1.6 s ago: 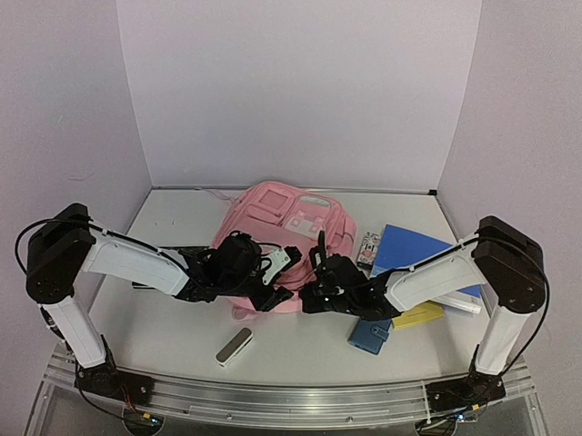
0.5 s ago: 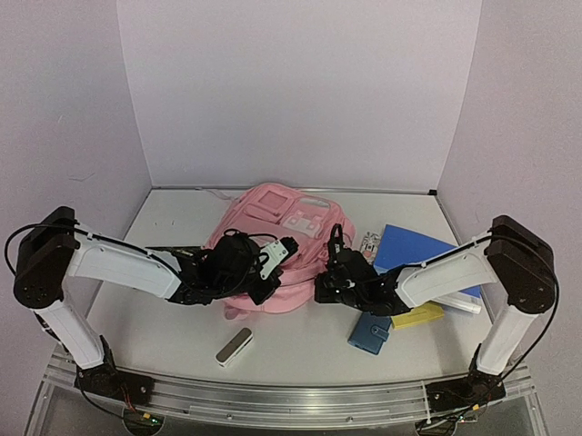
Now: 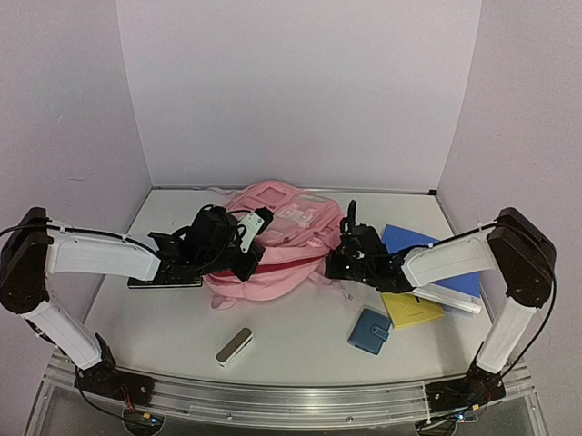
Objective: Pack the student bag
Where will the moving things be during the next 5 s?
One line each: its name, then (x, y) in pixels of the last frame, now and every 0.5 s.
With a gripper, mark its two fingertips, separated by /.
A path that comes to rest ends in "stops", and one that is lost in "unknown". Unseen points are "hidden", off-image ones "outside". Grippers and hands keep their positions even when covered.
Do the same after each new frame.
pink backpack: (275, 242) (279, 235) (284, 228) (289, 222) stops
blue clip file folder: (424, 263) (424, 263) (424, 263) (424, 263) (424, 263) (424, 263) (423, 260) (429, 249) (392, 212) (348, 187) (317, 196)
left gripper: (260, 261)/(256, 264) (266, 241)/(263, 245) (271, 222)/(270, 225) (277, 202)/(276, 205) (266, 208)/(266, 211) (253, 215)/(253, 218) (249, 211)/(249, 213) (244, 208)/(244, 211) (248, 209)/(248, 213) (252, 210)/(252, 215) (256, 211)/(255, 216)
right gripper: (326, 257)/(328, 261) (351, 261)/(356, 272) (375, 265)/(385, 283) (399, 268)/(413, 295) (411, 276)/(419, 299) (419, 282)/(422, 301) (418, 279)/(419, 292) (428, 257)/(427, 267) (406, 221)/(408, 227) (382, 199)/(385, 202) (369, 204)/(373, 207)

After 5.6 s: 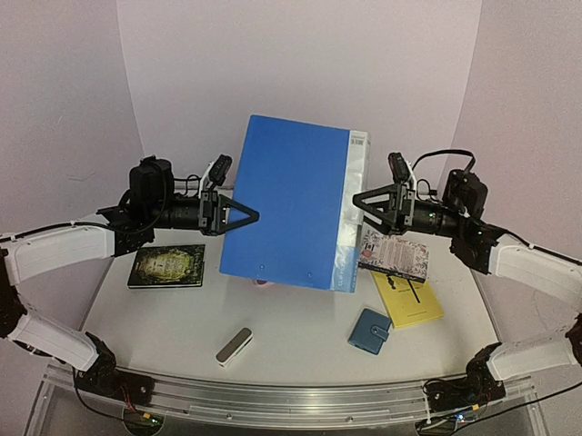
blue clip file folder: (296, 204) (268, 169) (262, 154) (256, 163) (286, 156) (326, 152) (379, 182) (384, 198) (382, 210) (376, 218) (359, 228)
left gripper: (259, 215)/(257, 217) (242, 183)/(240, 186) (237, 169)/(235, 172) (235, 178)/(233, 181) (241, 203)/(239, 206) (249, 231)/(247, 235) (266, 257)/(256, 263) (268, 254)/(260, 259) (267, 248)/(263, 252) (271, 227)/(267, 231) (277, 191)/(274, 195)
right gripper: (353, 198)/(357, 205) (342, 214)/(345, 233) (302, 216)/(303, 238) (277, 210)/(283, 230) (300, 192)/(305, 204) (333, 179)/(336, 183) (380, 201)/(382, 206) (386, 216)/(389, 220) (386, 227)/(389, 230) (389, 234)/(392, 238) (390, 244)/(394, 247)

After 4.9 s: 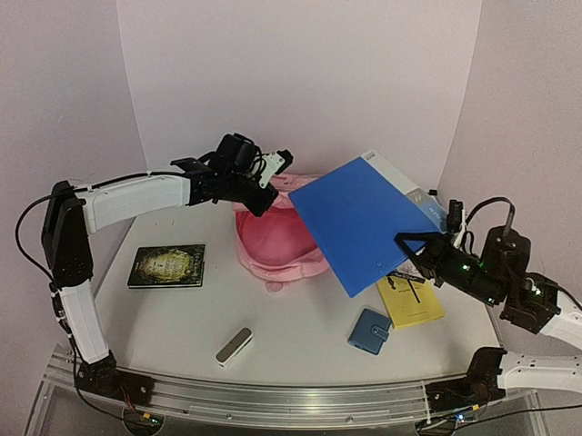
pink backpack: (288, 227) (290, 230) (290, 230) (290, 230) (292, 232) (291, 237) (291, 242) (290, 246) (290, 246) (289, 244) (287, 242)
blue clip file folder: (368, 221) (332, 247) (306, 256) (308, 268) (320, 273) (311, 261) (302, 249) (294, 238) (290, 232) stops
left gripper: (276, 196)/(272, 200) (283, 175)/(279, 180) (282, 174)/(278, 178) (285, 174)/(282, 178) (291, 172)/(289, 176) (295, 176)/(292, 180) (298, 181)/(296, 184) (301, 185)/(299, 189) (300, 195)/(298, 198) (294, 196)/(292, 199) (286, 192)/(284, 195)
right gripper: (395, 238)/(398, 241) (377, 262)/(381, 263) (352, 274)/(356, 275) (356, 279)/(360, 280) (352, 281)/(355, 283) (335, 273)/(339, 278) (318, 266)/(322, 273) (303, 258)/(306, 267) (298, 251)/(300, 260) (303, 243)/(304, 253) (312, 239)/(320, 252)

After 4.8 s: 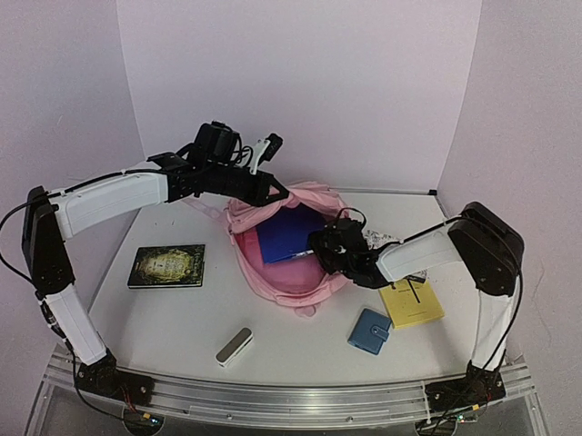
pink backpack: (288, 243) (286, 241) (283, 241) (279, 243) stops
blue clip file folder: (294, 228) (289, 233) (285, 236) (280, 239) (276, 243) (276, 243) (276, 242) (278, 241) stops
white floral-patterned book: (394, 255) (394, 255) (394, 255) (394, 255) (394, 255) (394, 255) (393, 255) (400, 233) (400, 219) (376, 224) (341, 233)
left gripper: (289, 193)/(287, 196) (281, 190)/(279, 193) (271, 197)/(269, 200) (262, 203)/(260, 207) (254, 209)/(252, 213) (255, 209)/(254, 213) (258, 208)/(256, 212) (261, 199)/(260, 203) (265, 189)/(263, 193) (266, 190)/(264, 193) (266, 196)/(264, 199)
right gripper: (308, 238)/(310, 249) (319, 240)/(334, 256) (354, 235)/(366, 263) (393, 248)/(406, 270) (430, 259)/(442, 277) (421, 253)/(432, 271) (414, 250)/(423, 264) (425, 227)/(432, 237) (429, 210)/(437, 219) (406, 215)/(414, 224) (370, 224)/(379, 234)

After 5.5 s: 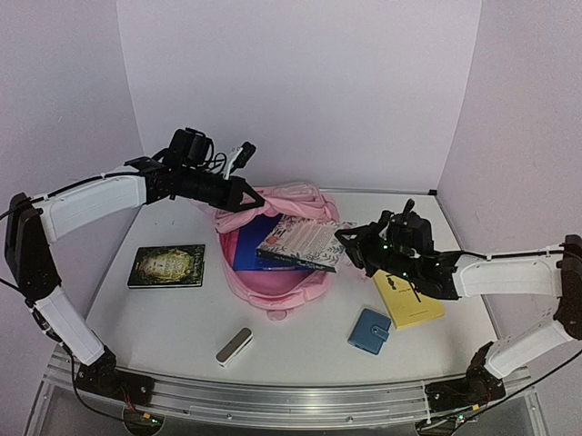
white floral-patterned book: (306, 243) (290, 258) (276, 253) (276, 257) (276, 258) (273, 259) (272, 255) (272, 254) (274, 247) (279, 237) (285, 225)
right gripper: (335, 233)/(343, 244) (313, 258)/(312, 271) (270, 263)/(267, 282) (279, 252)/(273, 275) (282, 271)/(285, 285) (273, 277)/(278, 290) (258, 267)/(262, 281) (264, 279)/(269, 291) (253, 272)/(258, 283) (254, 260)/(258, 270) (262, 244)/(265, 254)

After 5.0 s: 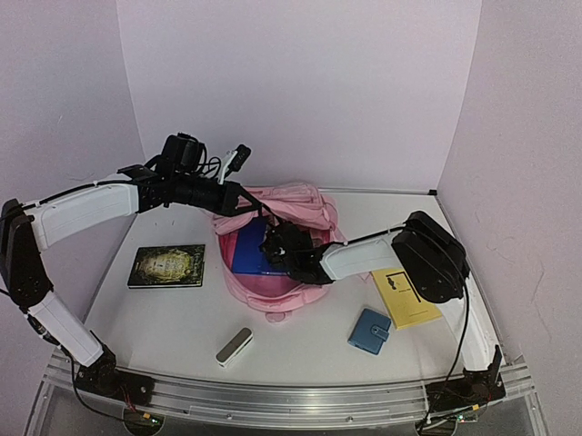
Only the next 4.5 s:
pink backpack: (277, 247) (277, 247) (283, 248) (284, 248) (283, 247) (282, 245) (282, 245) (288, 239) (300, 234) (307, 233)
left gripper: (262, 205)/(260, 208) (262, 205)/(260, 209) (282, 234)/(280, 237) (268, 241)/(265, 246) (240, 241)/(234, 246) (211, 240)/(203, 247) (206, 241)/(198, 249) (208, 247)/(203, 252) (223, 254)/(222, 258) (237, 259)/(236, 263)
right gripper: (263, 243)/(266, 253) (271, 258)/(276, 272) (322, 228)/(330, 251) (329, 233)/(340, 259) (317, 254)/(333, 279) (305, 274)/(326, 299) (299, 287)/(316, 306) (316, 272)/(321, 277) (331, 253)/(334, 258) (338, 249)/(341, 253)

